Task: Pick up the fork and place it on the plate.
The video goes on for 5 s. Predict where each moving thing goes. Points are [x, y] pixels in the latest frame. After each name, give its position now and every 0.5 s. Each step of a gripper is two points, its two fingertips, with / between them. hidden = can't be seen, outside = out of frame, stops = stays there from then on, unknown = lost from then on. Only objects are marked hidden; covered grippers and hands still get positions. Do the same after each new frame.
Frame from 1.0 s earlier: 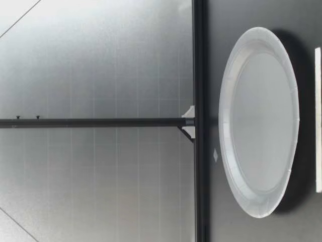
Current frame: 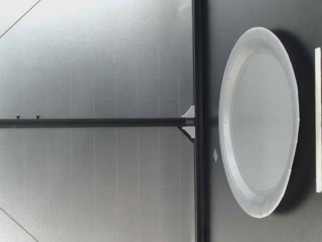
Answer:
black and white robot gripper: outside outside [190, 203]/[209, 224] [271, 179]/[296, 202] [302, 185]/[321, 208] outside outside outside outside outside [143, 178]/[148, 184]

